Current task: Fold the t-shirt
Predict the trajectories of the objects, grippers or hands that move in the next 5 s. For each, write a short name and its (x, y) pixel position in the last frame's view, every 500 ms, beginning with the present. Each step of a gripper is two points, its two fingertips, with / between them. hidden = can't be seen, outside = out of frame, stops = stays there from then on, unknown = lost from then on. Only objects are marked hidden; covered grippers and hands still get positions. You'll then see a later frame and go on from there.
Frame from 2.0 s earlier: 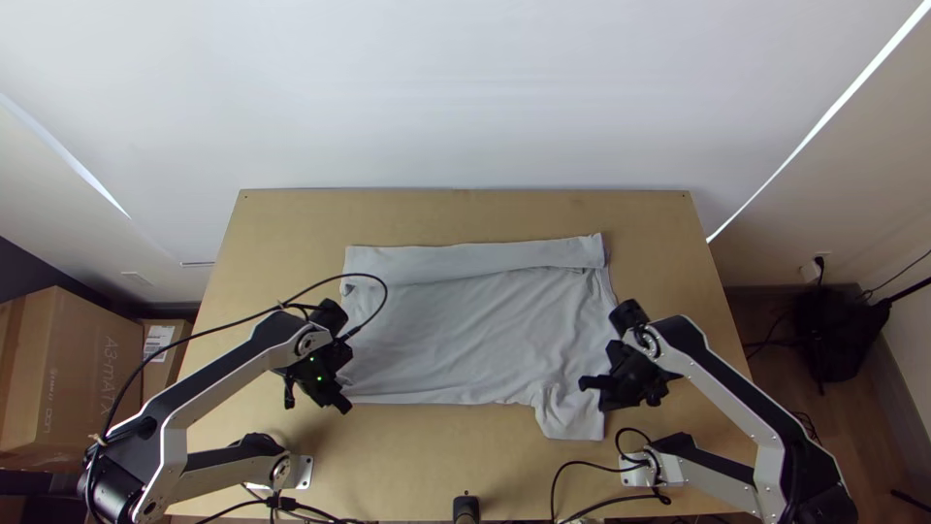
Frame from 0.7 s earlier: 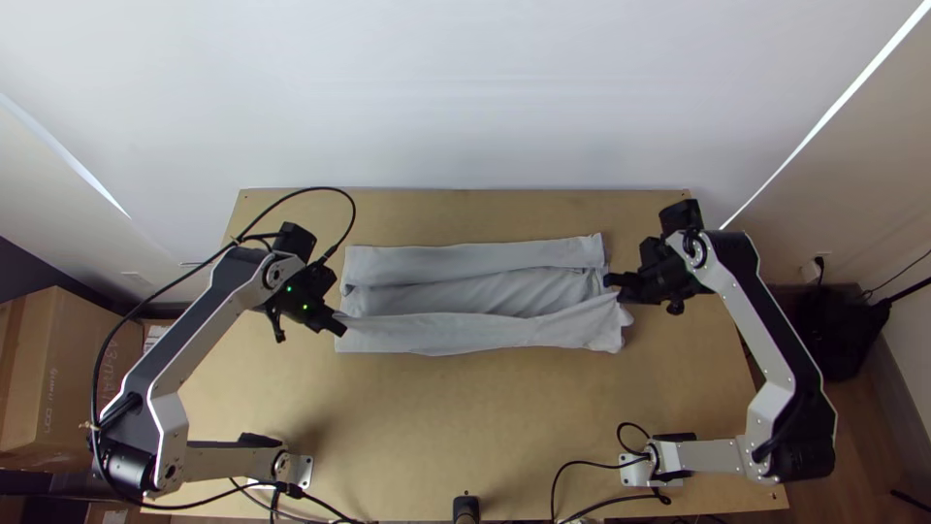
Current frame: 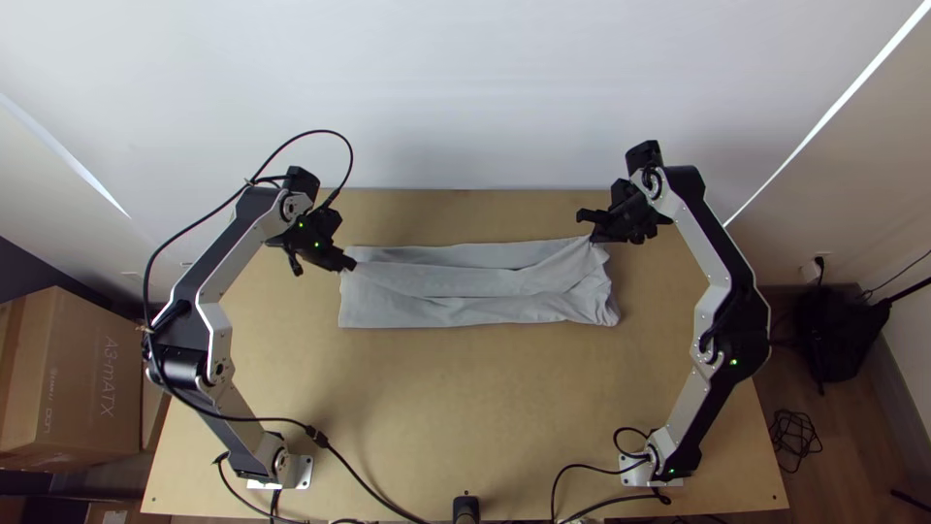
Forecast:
light grey t-shirt: (479, 285) (479, 282) (479, 281) (479, 281) (479, 281) (479, 281) (479, 281) (443, 283) (389, 289) (381, 282) (413, 278)
robot's left gripper: (325, 264)/(356, 277) (328, 262)/(358, 273) (327, 261)/(358, 267) (326, 261)/(356, 261) (330, 268)/(358, 267) (340, 276)/(366, 273) (364, 271)/(391, 270) (336, 278)/(362, 275) (253, 297)/(280, 287) (272, 248)/(304, 246) (347, 224)/(381, 229)
robot's right gripper: (572, 235)/(607, 242) (566, 232)/(599, 240) (567, 229)/(599, 239) (600, 204)/(634, 218) (646, 138)/(657, 176) (655, 120)/(661, 164) (648, 119)/(655, 163) (640, 130)/(648, 172) (621, 163)/(639, 197) (620, 172)/(640, 205) (640, 179)/(658, 213)

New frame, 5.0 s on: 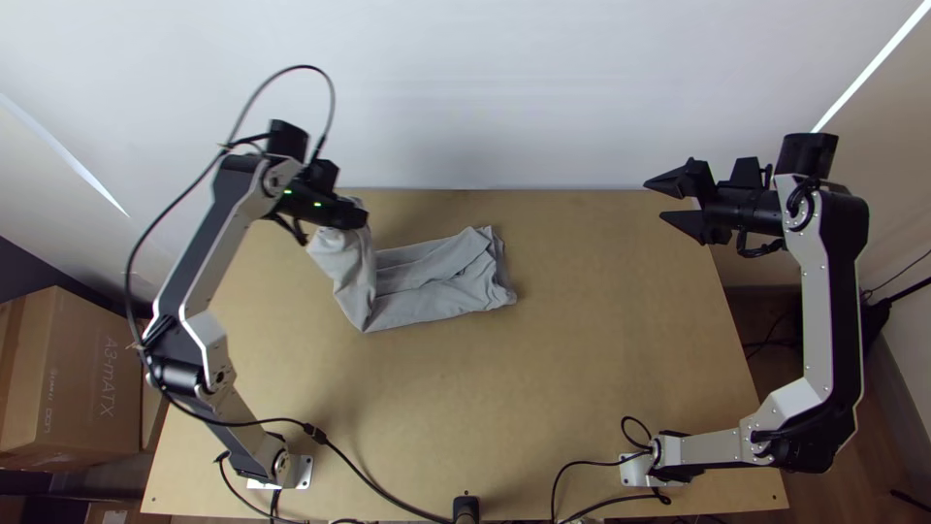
light grey t-shirt: (413, 278) (436, 279) (447, 278) stops
robot's left gripper: (347, 224)/(381, 229) (422, 242)/(455, 254) (500, 255)/(532, 269) (498, 235)/(531, 248) (410, 213)/(444, 224) (405, 229)/(438, 242) (410, 229)/(442, 241) (435, 231)/(466, 245) (442, 240)/(473, 256) (445, 264)/(474, 282) (461, 280)/(488, 302)
robot's right gripper: (640, 179)/(658, 213) (655, 189)/(672, 224) (668, 213)/(684, 248) (597, 251)/(618, 278) (517, 257)/(545, 277) (486, 251)/(514, 267) (483, 270)/(513, 284) (500, 300)/(531, 312) (507, 272)/(536, 288) (503, 266)/(531, 283) (502, 262)/(529, 279)

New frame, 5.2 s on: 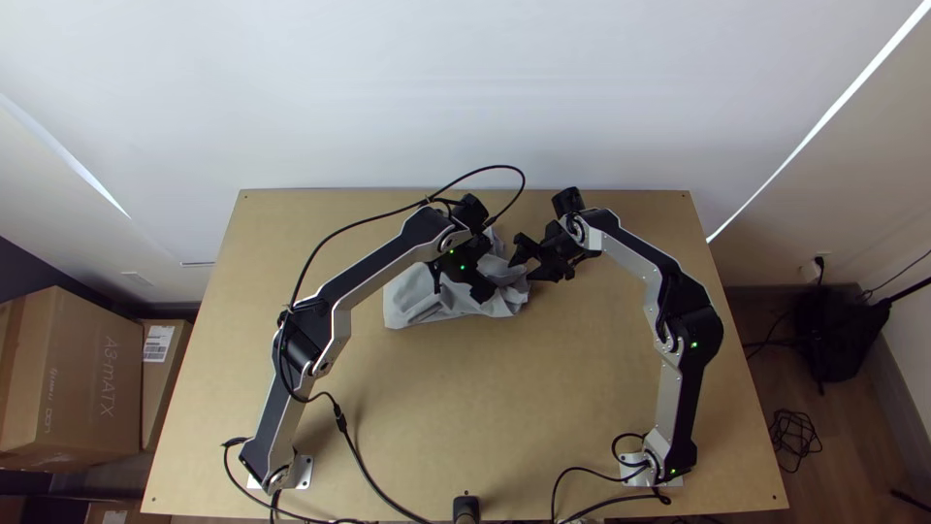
light grey t-shirt: (452, 281) (455, 282) (457, 275) (455, 271) (452, 266) (452, 268) (452, 269) (476, 264) (499, 259) (598, 247) (653, 254)
robot's left gripper: (464, 282)/(490, 304) (473, 301)/(497, 322) (471, 302)/(494, 324) (465, 299)/(465, 299) (439, 288)/(465, 307) (446, 293)/(446, 293) (441, 286)/(441, 286) (416, 268)/(439, 284) (419, 272)/(419, 272) (382, 261)/(382, 261) (366, 264)/(366, 264)
robot's right gripper: (501, 262)/(529, 279) (495, 261)/(523, 278) (487, 225)/(514, 242) (479, 215)/(508, 230) (458, 197)/(487, 209) (494, 205)/(521, 220) (493, 222)/(519, 238) (464, 254)/(493, 265) (508, 243)/(533, 258) (632, 232)/(650, 259) (696, 243)/(711, 274)

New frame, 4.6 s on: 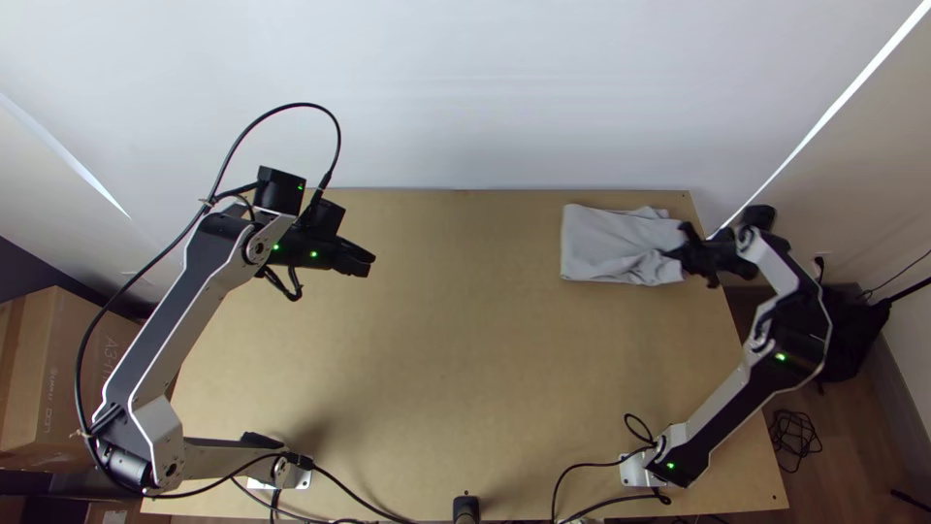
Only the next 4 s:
light grey t-shirt: (621, 245) (660, 256) stops
robot's left gripper: (376, 262)/(376, 262) (359, 261)/(359, 261) (289, 247)/(327, 256) (255, 240)/(296, 241) (146, 210)/(202, 203) (126, 254)/(190, 246) (210, 303)/(259, 300) (249, 317)/(292, 316) (240, 316)/(288, 318)
robot's right gripper: (657, 239)/(673, 267) (702, 236)/(720, 267) (717, 208)/(746, 235) (790, 177)/(834, 201) (917, 95)/outside (873, 239)/outside (722, 302)/(789, 300) (619, 316)/(660, 310) (618, 318)/(658, 313)

